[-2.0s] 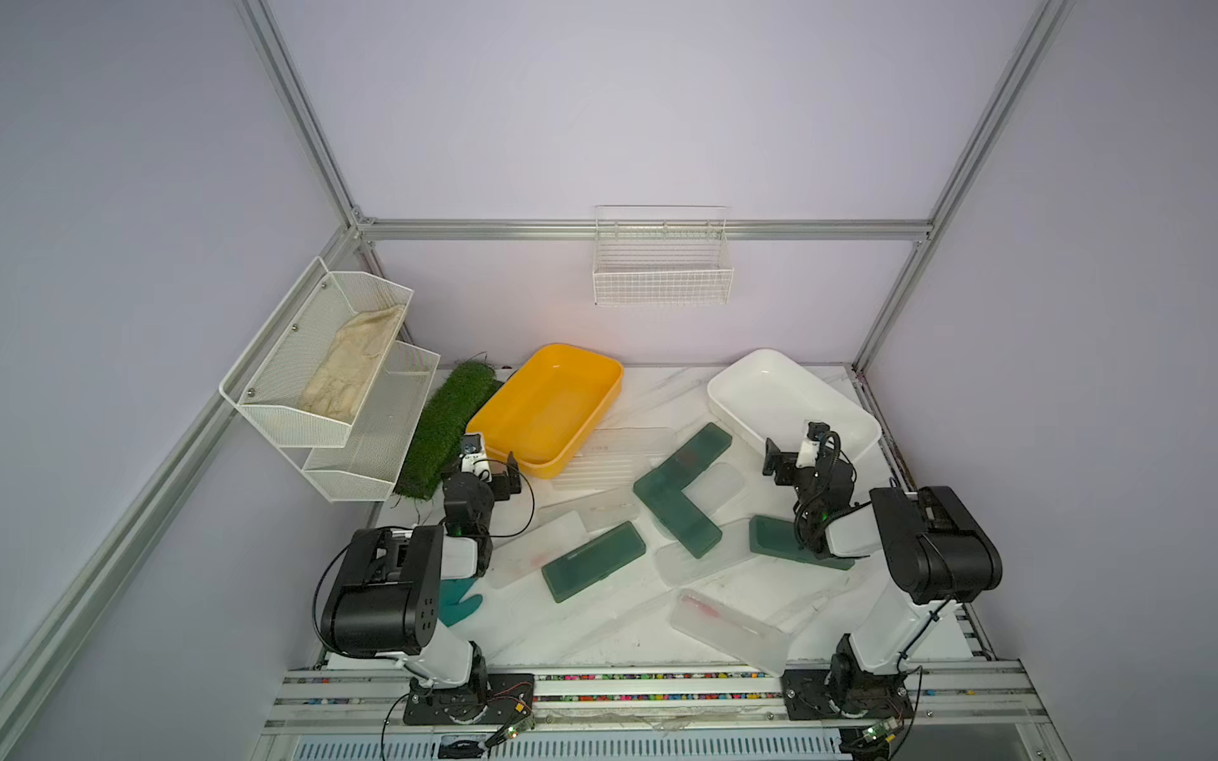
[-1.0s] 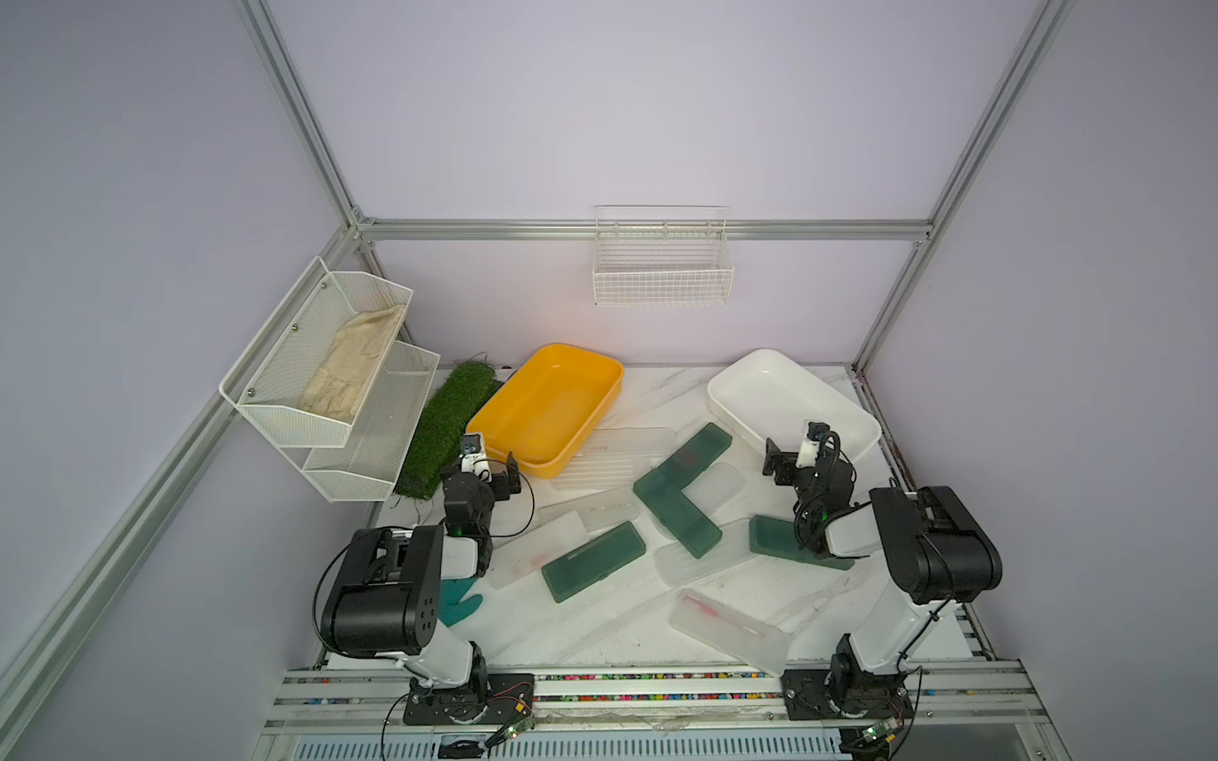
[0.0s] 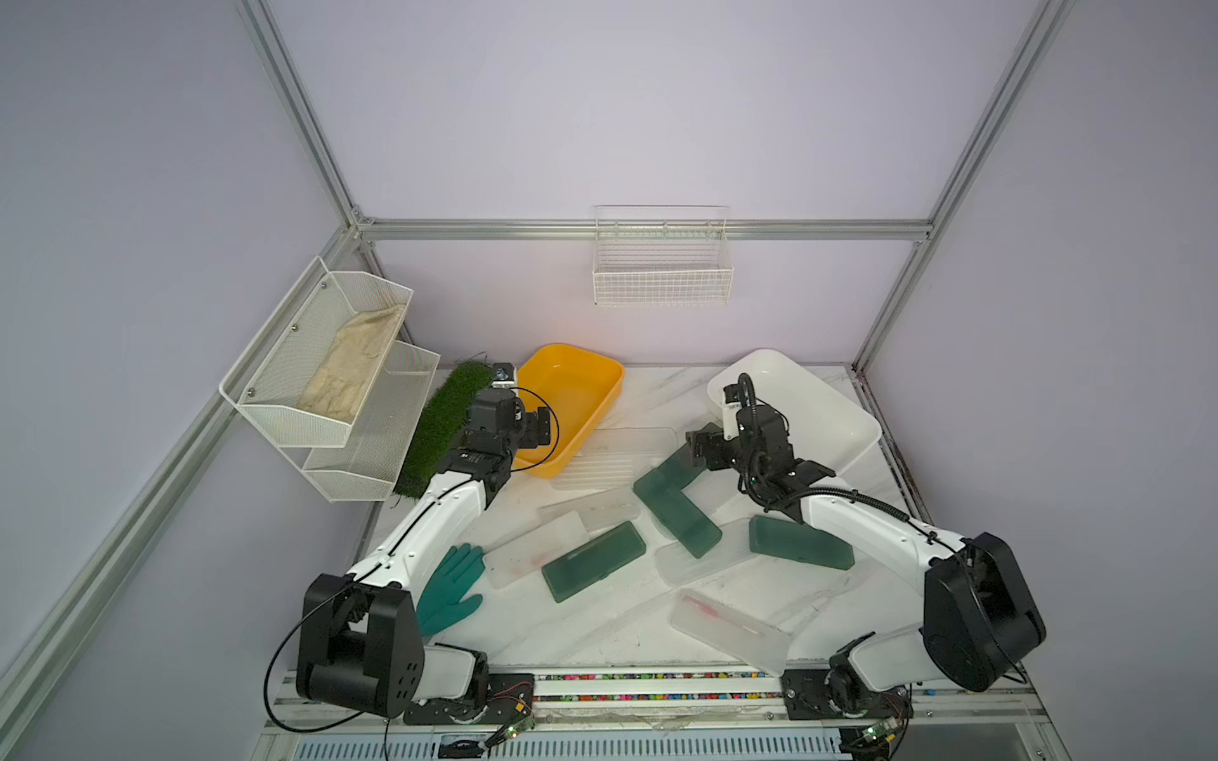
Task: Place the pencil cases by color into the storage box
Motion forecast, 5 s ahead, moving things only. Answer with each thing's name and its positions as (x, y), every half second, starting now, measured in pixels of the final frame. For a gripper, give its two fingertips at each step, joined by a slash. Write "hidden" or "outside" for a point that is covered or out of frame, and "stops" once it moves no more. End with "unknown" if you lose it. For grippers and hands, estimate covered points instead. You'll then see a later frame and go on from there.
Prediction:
green pencil case: (678, 510) (678, 510) (678, 510) (688, 494) (715, 455) (742, 431) (754, 416) (755, 399) (764, 392) (763, 392) (745, 400)
robot's left gripper: (492, 411)/(542, 412) (537, 431)/(583, 434) (541, 436)/(586, 438) (544, 438)/(589, 441) (561, 412)/(607, 421) (631, 422)/(667, 458) (658, 446)/(684, 493) (669, 446)/(694, 494) (670, 448)/(696, 496) (677, 464)/(699, 509) (680, 447)/(705, 491)
robot's right gripper: (689, 434)/(731, 429) (666, 495)/(704, 481) (647, 510)/(683, 491) (655, 511)/(682, 496) (664, 463)/(695, 455) (742, 411)/(767, 429) (761, 381)/(777, 407) (767, 374)/(781, 400) (786, 365)/(796, 392) (773, 367)/(785, 391) (746, 371)/(762, 393)

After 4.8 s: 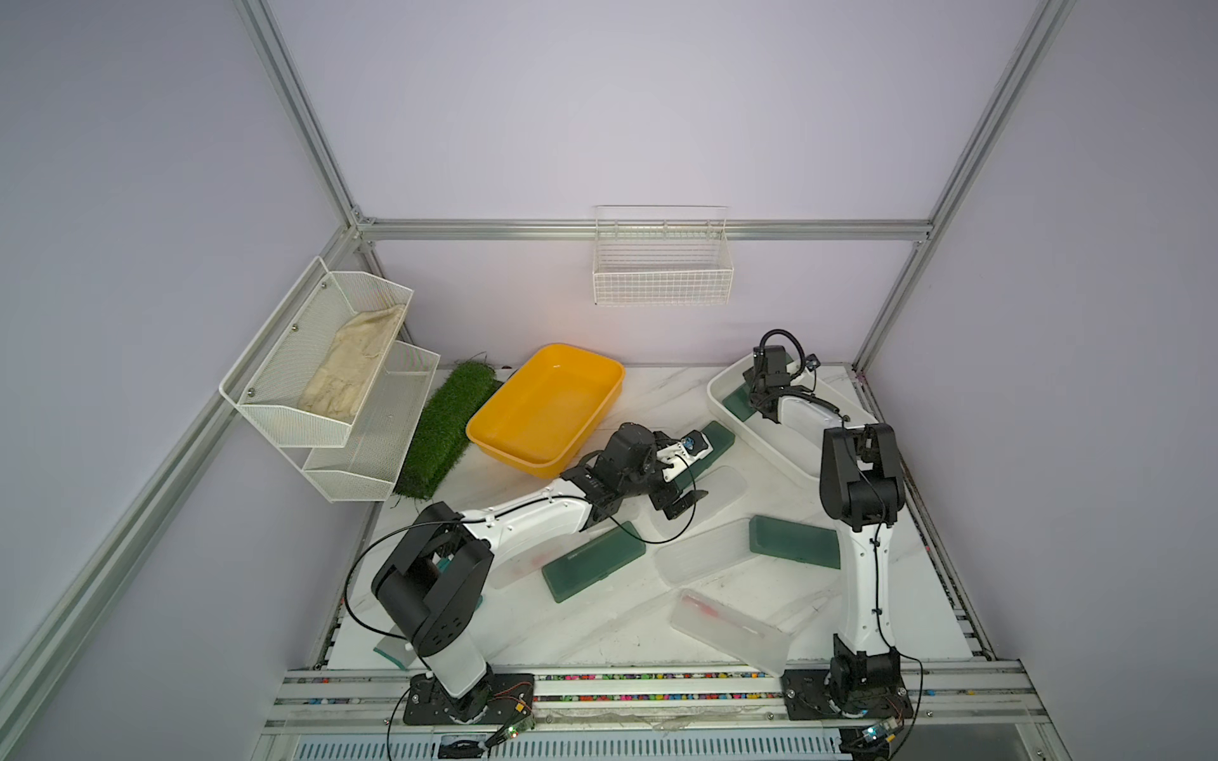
green pencil case: (754, 394) (733, 409) stops
green pencil case: (697, 457) (685, 474) stops
robot's left gripper: (683, 449)/(706, 493) (678, 443)/(703, 486) (676, 436)/(703, 477) (675, 434)/(703, 475) (660, 427)/(693, 464) (629, 428)/(671, 455) (606, 450)/(650, 473) (594, 480)/(639, 500) (601, 493)/(643, 515) (618, 493)/(654, 529) (625, 495)/(658, 537)
robot's right gripper: (760, 369)/(775, 392) (737, 391)/(755, 412) (734, 376)/(752, 397) (725, 389)/(745, 408) (716, 388)/(744, 412) (719, 379)/(750, 401) (744, 380)/(782, 402) (689, 431)/(731, 444) (668, 464)/(708, 482) (665, 459)/(695, 478) (665, 465)/(694, 484)

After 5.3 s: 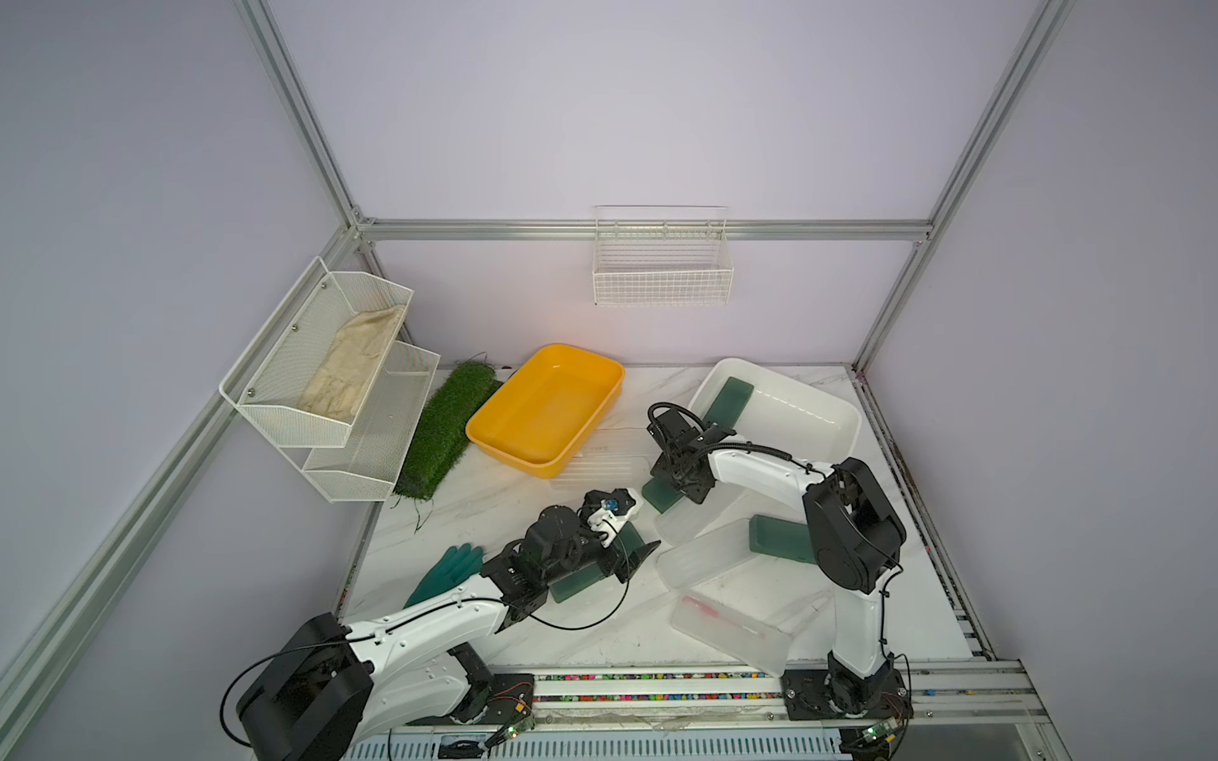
robot's right gripper: (665, 471)/(692, 489) (668, 469)/(694, 487) (672, 461)/(699, 481) (669, 459)/(696, 478) (668, 456)/(692, 471) (665, 454)/(683, 465) (654, 449)/(684, 463) (655, 450)/(686, 464) (660, 454)/(690, 468) (664, 449)/(690, 461) (649, 442)/(677, 452)

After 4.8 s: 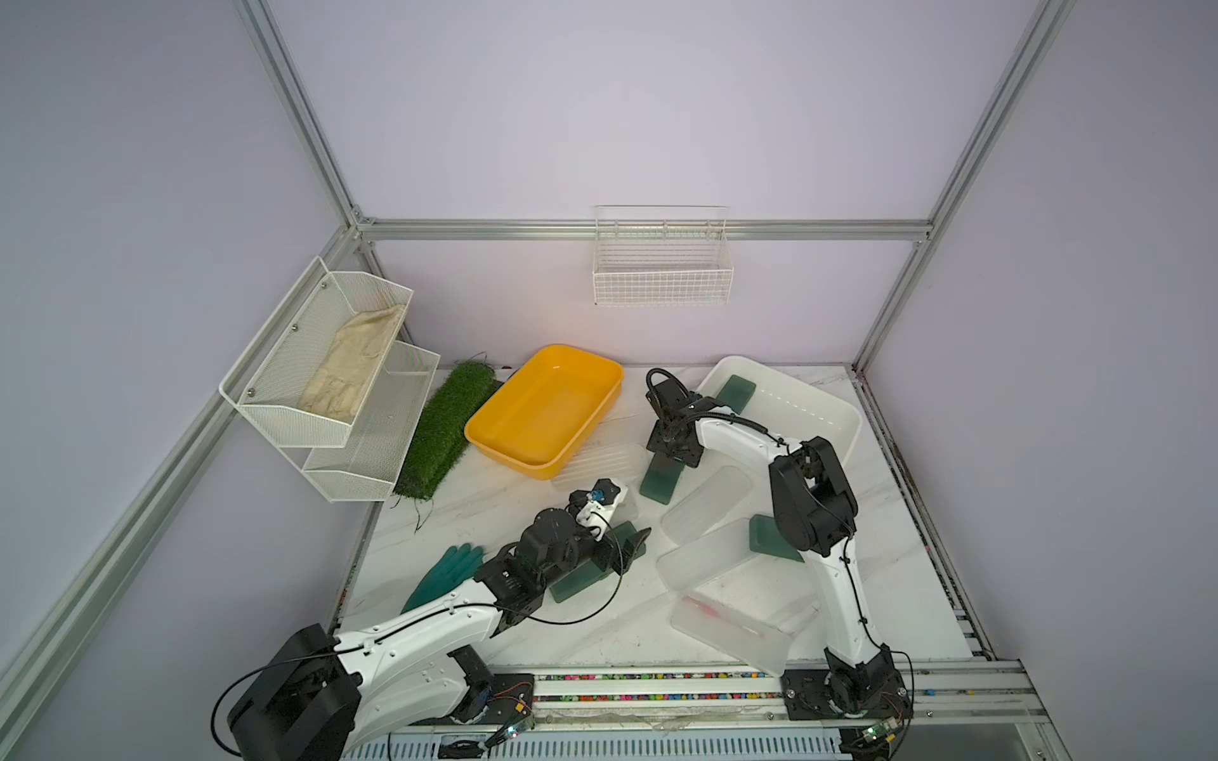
green pencil case: (668, 462) (704, 439) (740, 415) (776, 392) (772, 406) (769, 419) (768, 419) (763, 416) stops
robot's left gripper: (611, 495)/(649, 530) (608, 491)/(648, 525) (619, 462)/(661, 496) (663, 447)/(699, 484) (699, 432)/(731, 470) (700, 437)/(731, 474) (695, 428)/(727, 464) (684, 432)/(718, 466) (657, 436)/(694, 468) (609, 445)/(651, 479) (579, 488)/(625, 511)
robot's right gripper: (657, 445)/(684, 456) (638, 429)/(666, 439) (660, 381)/(689, 393) (771, 369)/(796, 390) (763, 394)/(787, 410) (759, 398)/(783, 412) (757, 403)/(781, 416) (754, 403)/(778, 417) (750, 396)/(776, 414) (749, 377)/(780, 398) (697, 373)/(735, 377)

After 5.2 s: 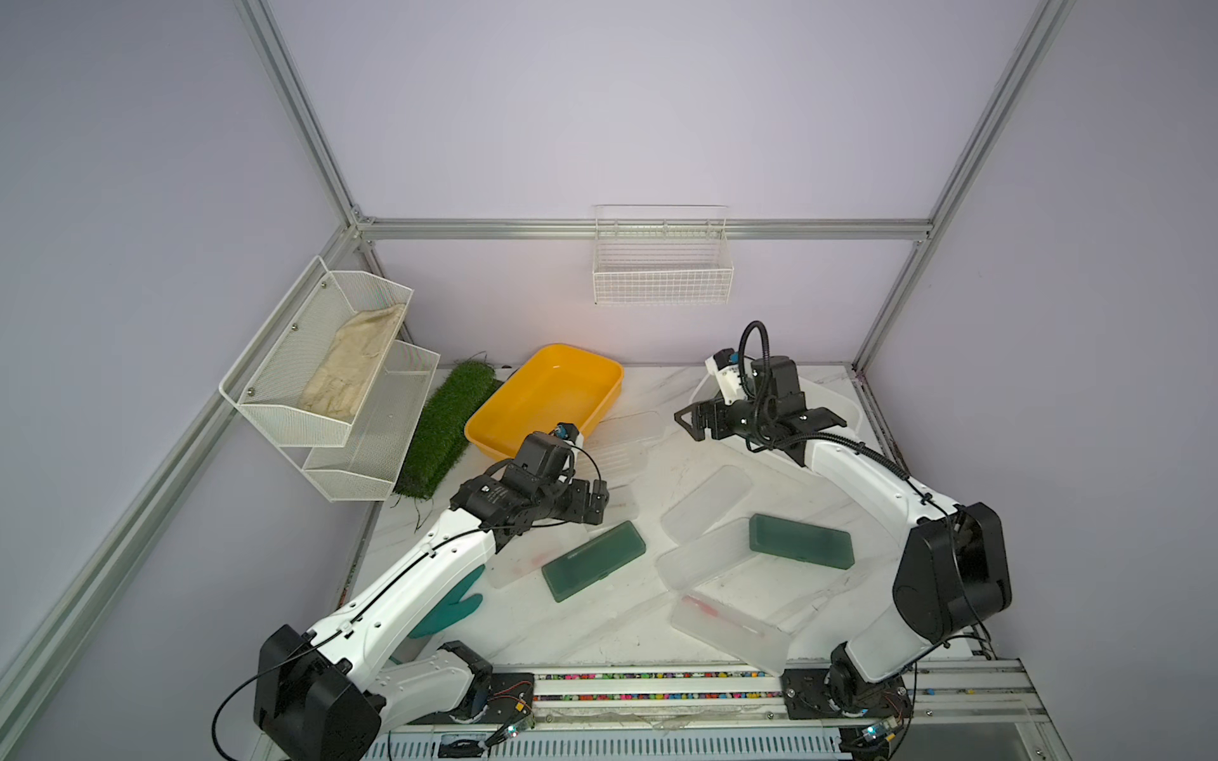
green pencil case: (594, 561) (594, 561) (594, 561) (594, 561) (594, 561) (594, 562) (596, 565) (601, 565) (614, 559) (621, 528) (629, 498)
robot's left gripper: (559, 491)/(608, 499) (538, 508)/(584, 489) (514, 536)/(554, 500) (508, 552)/(546, 513) (506, 552)/(544, 512) (505, 552)/(543, 511) (505, 550)/(543, 510) (506, 544)/(545, 505) (513, 536)/(551, 498) (519, 520)/(557, 486) (520, 503)/(559, 473)
robot's right gripper: (675, 417)/(707, 408) (622, 519)/(632, 473) (609, 568)/(608, 516) (604, 584)/(598, 535) (599, 587)/(592, 540) (598, 587)/(590, 543) (597, 583)/(590, 547) (600, 582)/(594, 547) (614, 579)/(610, 542) (615, 552)/(617, 516) (622, 515)/(635, 482)

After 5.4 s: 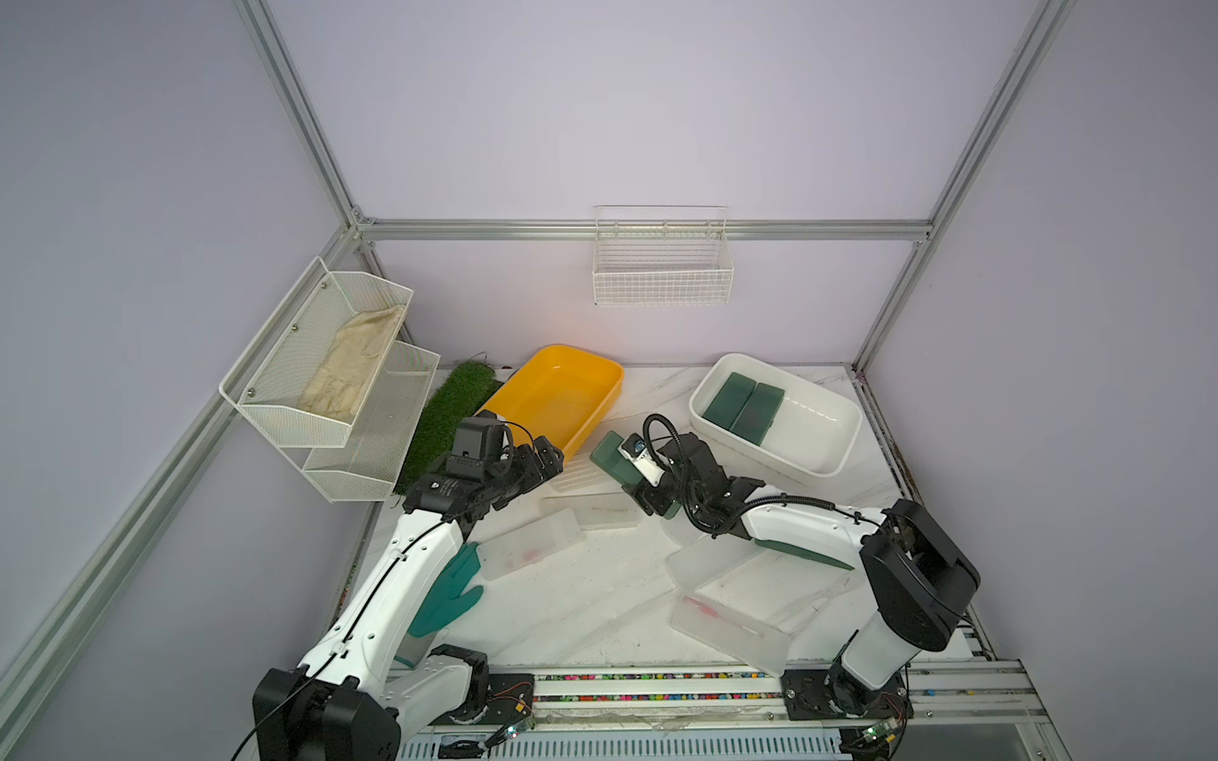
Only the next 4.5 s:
green pencil case: (636, 474) (672, 436) (745, 414) (781, 410) (791, 419) (798, 426) (794, 428) stops
robot's left gripper: (522, 480)/(562, 455) (568, 461)/(613, 459) (628, 459)/(668, 482) (666, 466)/(700, 501) (680, 467)/(712, 505) stops
robot's right gripper: (625, 486)/(646, 460) (657, 439)/(686, 427) (737, 400)/(769, 406) (787, 391)/(817, 405) (792, 401)/(821, 415) (793, 408)/(820, 422) (786, 416)/(813, 430) (782, 418)/(807, 432) (774, 412)/(807, 431) (791, 365)/(826, 390)

